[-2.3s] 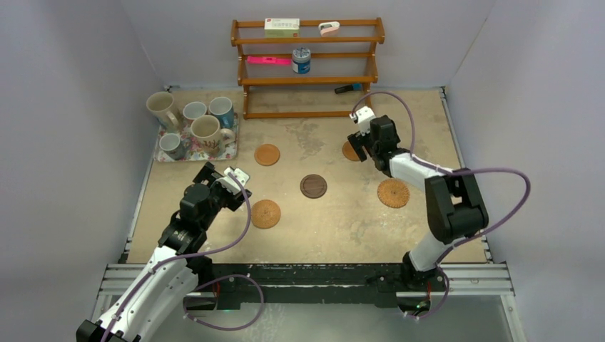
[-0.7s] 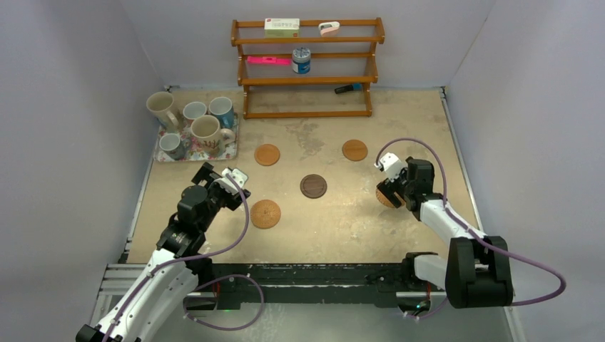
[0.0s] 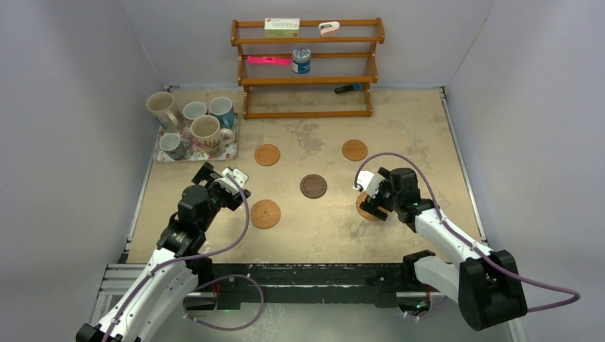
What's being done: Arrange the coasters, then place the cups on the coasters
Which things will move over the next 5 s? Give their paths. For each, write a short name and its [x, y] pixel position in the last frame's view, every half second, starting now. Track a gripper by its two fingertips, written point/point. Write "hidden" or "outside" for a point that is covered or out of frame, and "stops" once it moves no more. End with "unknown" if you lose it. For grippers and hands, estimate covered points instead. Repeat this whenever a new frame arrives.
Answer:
woven orange coaster: [372, 206] [363, 211] stops
robot's right gripper: [372, 207]/[384, 183] [360, 214]/[369, 189] [362, 215]/[371, 190] [362, 215]/[372, 190] [366, 212]/[377, 188] [364, 213]/[376, 188] [361, 210]/[373, 186] [360, 209]/[372, 184] [359, 208]/[371, 184] [361, 204]/[374, 180] [367, 166]/[392, 143]

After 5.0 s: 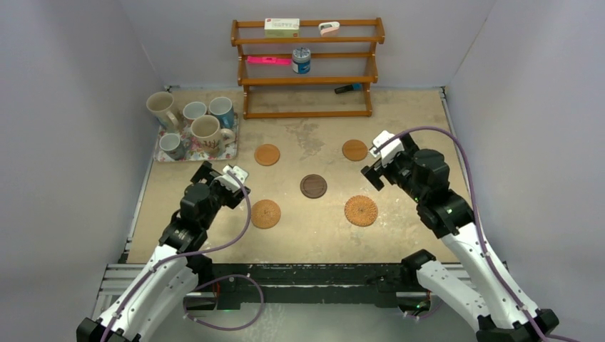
robot's left gripper: [212, 166]/[237, 183] [205, 163]/[232, 176] [204, 164]/[232, 177] [210, 165]/[236, 180] [211, 165]/[237, 180] [211, 165]/[237, 180] [211, 165]/[237, 180] [211, 165]/[237, 180] [211, 165]/[237, 180] [208, 162]/[235, 176] [185, 129]/[216, 140]
robot's right gripper: [368, 166]/[392, 143] [367, 180]/[391, 159] [366, 183]/[389, 162] [372, 200]/[391, 179] [384, 201]/[405, 183] [381, 206]/[400, 187] [380, 207]/[399, 188] [378, 208]/[396, 188] [376, 209]/[393, 188] [382, 185]/[404, 165] [374, 182]/[398, 163]

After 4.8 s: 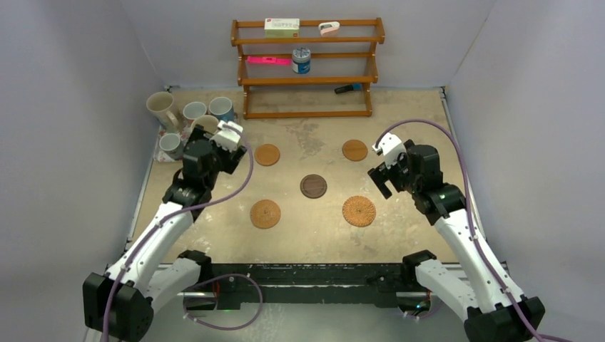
robot's left gripper: [201, 137]/[230, 151] [163, 127]/[195, 133] [168, 115]/[199, 122] [199, 97]/[226, 106] [218, 103]/[243, 113] [230, 116]/[253, 129] [227, 130]/[250, 143] [217, 138]/[241, 152] [218, 132]/[243, 144] [217, 127]/[242, 134] [220, 124]/[241, 128]

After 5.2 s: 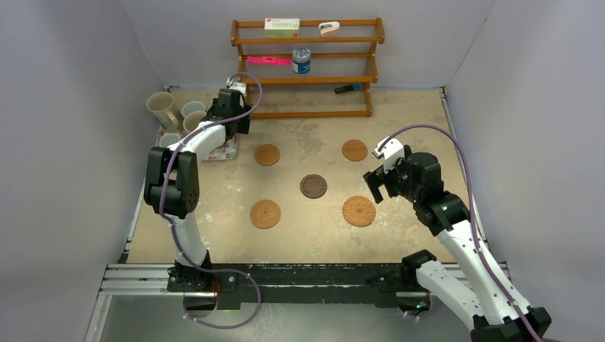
blue mug: hidden hidden hidden hidden hidden [223, 114] [223, 112] [231, 107] [264, 115] [293, 125] [303, 138]
robot's left gripper: [221, 123]/[241, 126] [222, 123]/[237, 125] [219, 121]/[234, 122] [220, 123]/[233, 123] [220, 123]/[230, 122] [221, 122]/[225, 122] [220, 122]/[224, 122] [223, 113]/[228, 113] [253, 119]/[257, 121] [286, 129]/[290, 131] [295, 142]/[299, 144]

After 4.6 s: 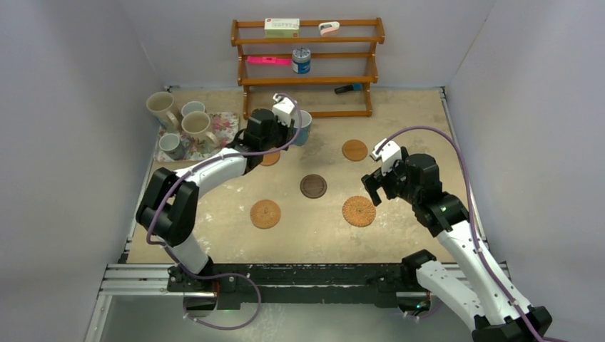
blue mug: [299, 128] [304, 141] [307, 143] [307, 143] [306, 144] [305, 145] [305, 145] hidden hidden hidden [310, 147]
robot's left gripper: [290, 132]/[294, 134] [295, 143]/[299, 145] [297, 144]/[300, 147] [297, 145]/[302, 149] [294, 148]/[307, 158] [297, 156]/[308, 167] [300, 157]/[311, 168] [316, 162]/[326, 173] [317, 158]/[328, 170] [319, 161]/[329, 172] [315, 163]/[326, 178]

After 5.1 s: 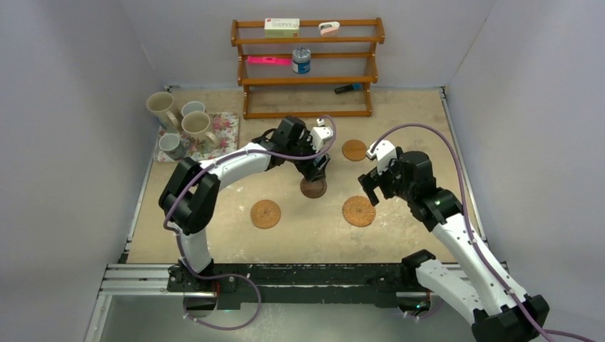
blue mug: [310, 147] [310, 147] [310, 147] [310, 147] [310, 147] [310, 147] [310, 147] [310, 147] [310, 147] [311, 142] [313, 135]
robot's left gripper: [315, 161]/[325, 177] [278, 134]/[296, 154] [214, 146]/[240, 157] [211, 157]/[237, 168] stops
robot's right gripper: [364, 188]/[387, 169] [356, 178]/[378, 160] [327, 154]/[347, 135] [315, 150]/[334, 132] [310, 158]/[327, 143] [310, 158]/[323, 147] [311, 160]/[323, 150] [312, 159]/[322, 150] [316, 156]/[319, 154] [318, 154]/[320, 152] [323, 145]/[326, 143]

